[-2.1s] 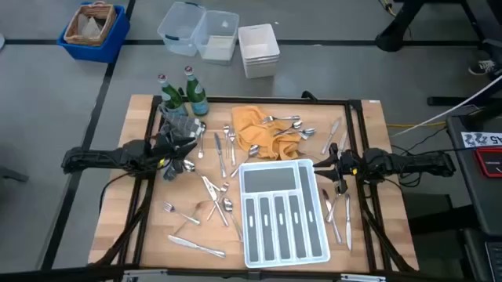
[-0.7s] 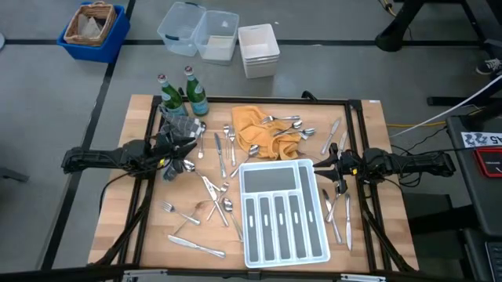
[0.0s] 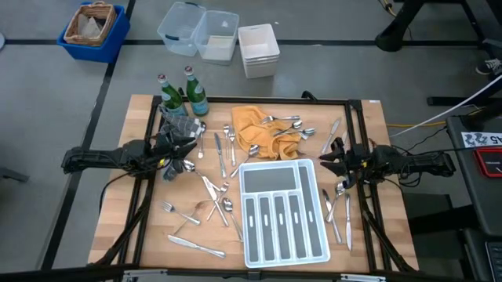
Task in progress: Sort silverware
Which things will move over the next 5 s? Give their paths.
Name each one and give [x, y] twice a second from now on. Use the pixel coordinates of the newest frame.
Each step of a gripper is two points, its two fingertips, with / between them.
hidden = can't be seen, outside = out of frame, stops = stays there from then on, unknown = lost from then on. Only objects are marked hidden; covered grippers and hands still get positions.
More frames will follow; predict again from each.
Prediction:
silver fork: [313, 157] [313, 157] [313, 157] [313, 157] [313, 157] [313, 157] [312, 158] [310, 167] [305, 185] [300, 204] [298, 217]
robot's right gripper: [321, 162]/[320, 157] [325, 135]/[326, 131] [313, 143]/[316, 140] [304, 146]/[307, 144] [300, 153]/[305, 149] [300, 154]/[305, 149] [301, 154]/[302, 154] [306, 148]/[307, 147] [299, 159]/[300, 159] [300, 187]/[300, 187] [293, 212]/[294, 211]

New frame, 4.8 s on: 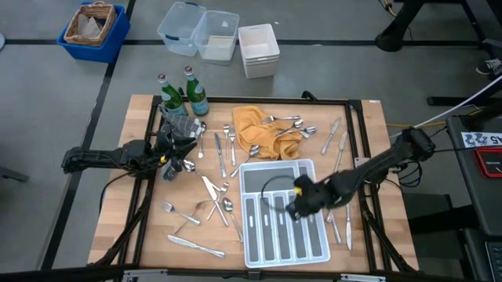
robot's left gripper: [196, 140]/[197, 144] [196, 140]/[197, 144] [197, 142]/[198, 145] [195, 166]/[193, 169] [185, 187]/[183, 190] [173, 205]/[170, 209] [178, 205]/[176, 209] [178, 207]/[175, 211] [180, 208]/[177, 212] [179, 211]/[179, 211] [185, 215]/[184, 215]
robot's right gripper: [297, 206]/[297, 206] [292, 210]/[292, 210] [291, 211]/[294, 209] [293, 217]/[296, 214] [292, 218]/[296, 215] [282, 219]/[286, 217] [277, 221]/[280, 219] [277, 221]/[280, 218] [277, 221]/[280, 218] [271, 221]/[274, 218] [248, 194]/[250, 191]

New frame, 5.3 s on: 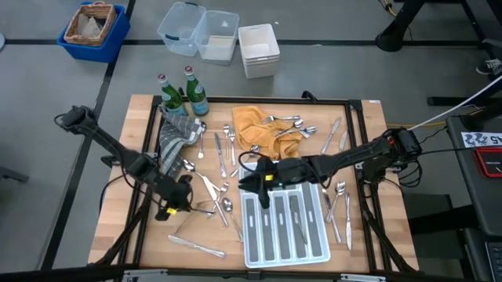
silver fork: [194, 209] [204, 197] [214, 185] [224, 185] [227, 189] stops
robot's left gripper: [192, 210]/[191, 211] [210, 197]/[210, 197] [215, 187]/[215, 187] [228, 189]/[228, 188] [230, 193]/[231, 193] [230, 194]/[230, 194] [230, 194]/[230, 194] [230, 194]/[230, 194] [230, 194]/[230, 194] [232, 191]/[232, 191] [233, 190]/[233, 189]

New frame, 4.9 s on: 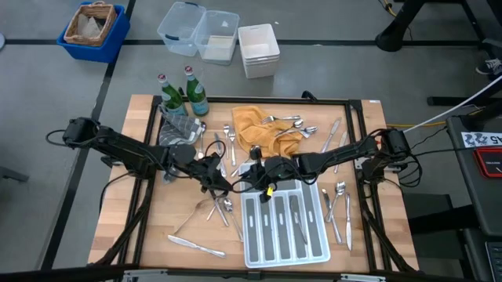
silver fork: [230, 187] [232, 186] [252, 198] [272, 210] [289, 217] [302, 222] [299, 222] stops
robot's left gripper: [233, 190]/[233, 190] [234, 187]/[234, 187] [230, 178]/[229, 179] [222, 179]/[222, 181] [221, 179]/[221, 182] [221, 179]/[221, 182] [222, 179]/[222, 181] [222, 178]/[222, 181] [210, 184]/[211, 187] [190, 197]/[192, 200] [192, 203]/[194, 207]
robot's right gripper: [240, 178]/[240, 176] [241, 183]/[241, 183] [254, 199]/[254, 199] [282, 223]/[282, 222] [294, 239]/[295, 239] [307, 237]/[307, 237] [303, 235]/[304, 235] [301, 233]/[302, 232] [300, 234]/[305, 233] [286, 235]/[290, 234] [267, 215]/[270, 213]

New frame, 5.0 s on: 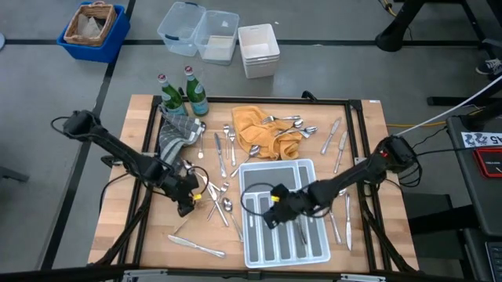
silver fork: [189, 217] [189, 217] [188, 215] [196, 204] [216, 180] [237, 155] [242, 135] [242, 130] [242, 129] [244, 137] [245, 150]
robot's left gripper: [192, 203]/[194, 207] [197, 205]/[199, 209] [198, 205]/[198, 205] [208, 202]/[208, 203] [235, 160]/[235, 160] [244, 142]/[244, 142] [243, 127]/[243, 127] [242, 123]/[242, 123] [242, 123]/[242, 123] [245, 129]/[245, 129] [246, 142]/[246, 142]
robot's right gripper: [267, 215]/[270, 213] [263, 208]/[266, 205] [263, 208]/[266, 205] [266, 213]/[268, 210] [274, 193]/[276, 189] [256, 167]/[258, 163] [258, 145]/[261, 141] [255, 144]/[258, 139] [249, 143]/[251, 138] [251, 149]/[254, 145] [255, 137]/[259, 135]

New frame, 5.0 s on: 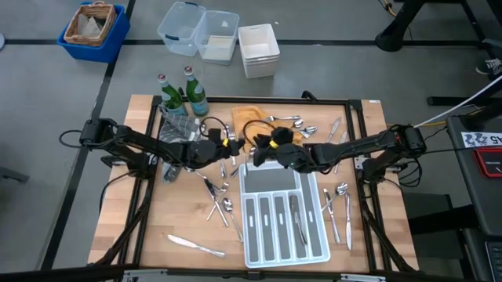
silver fork: [245, 151] [240, 141] [242, 131] [242, 133] [243, 134] [244, 135] [247, 140] [262, 148] [285, 169] [303, 199] [304, 222]
robot's left gripper: [245, 142]/[245, 142] [237, 129]/[237, 129] [240, 124]/[240, 124] [240, 130]/[240, 130] [240, 132]/[240, 132] [240, 133]/[241, 133] [238, 137]/[243, 142] [233, 148]/[237, 154] [227, 149]/[231, 155] stops
robot's right gripper: [255, 136]/[258, 134] [249, 131]/[252, 131] [247, 124]/[249, 125] [245, 127]/[247, 128] [246, 130]/[246, 130] [246, 131]/[246, 131] [245, 137]/[245, 137] [261, 142]/[261, 142] [294, 177]/[294, 177] [308, 200]/[308, 200] [300, 213]/[300, 213]

